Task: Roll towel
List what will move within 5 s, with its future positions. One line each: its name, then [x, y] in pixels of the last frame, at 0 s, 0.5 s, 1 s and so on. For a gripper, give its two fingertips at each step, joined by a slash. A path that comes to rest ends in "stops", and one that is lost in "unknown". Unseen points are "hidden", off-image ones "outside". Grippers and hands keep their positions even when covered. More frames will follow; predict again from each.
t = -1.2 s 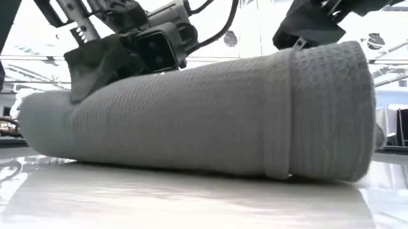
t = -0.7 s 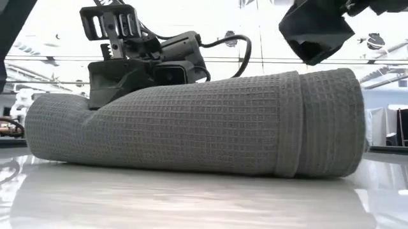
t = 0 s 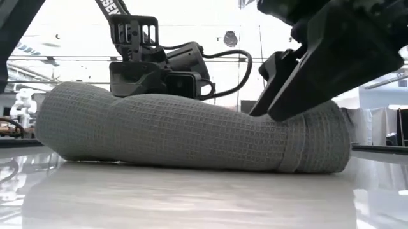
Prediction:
gray waffle towel: [193, 132] [202, 136] [206, 139] [210, 145] [210, 143] stops
robot's left gripper: [119, 106]/[119, 103] [146, 97]/[142, 71] [150, 49]/[129, 22] [135, 152]/[116, 137] [135, 122]/[118, 101] [147, 32]/[132, 12] [127, 3]/outside [107, 44]/[100, 31] [114, 81]/[111, 71] [115, 94]/[114, 87] [118, 87]/[117, 82]
robot's right gripper: [276, 113]/[255, 120] [276, 145]/[266, 150] [274, 145]/[266, 152] [274, 145]/[267, 153] [273, 106]/[266, 123] outside outside outside/[325, 13] [340, 54]/[331, 70] [336, 55]/[328, 67] [336, 55]/[328, 66]

